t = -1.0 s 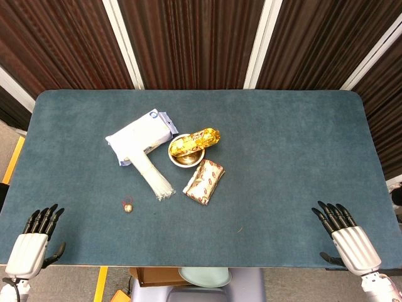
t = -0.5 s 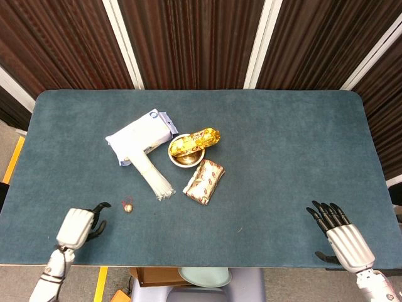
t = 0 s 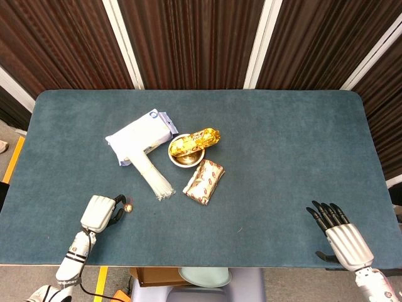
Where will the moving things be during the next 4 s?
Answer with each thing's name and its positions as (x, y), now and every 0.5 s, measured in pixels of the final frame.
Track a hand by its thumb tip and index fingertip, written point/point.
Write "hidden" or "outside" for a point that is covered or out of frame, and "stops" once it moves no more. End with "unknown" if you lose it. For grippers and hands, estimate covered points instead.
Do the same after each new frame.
small gold bell with red string: (128, 208) (128, 208) (128, 208) (128, 208) (128, 208) (118, 199) (124, 208) (125, 212) (125, 212)
left robot hand: (122, 209)/(125, 203) (126, 209)/(129, 204) (127, 209)/(129, 204) (127, 209)/(128, 204) (126, 208)/(127, 204) (116, 200)/(117, 196) (121, 209)/(123, 205) (122, 212)/(124, 205) (120, 213)/(126, 189)

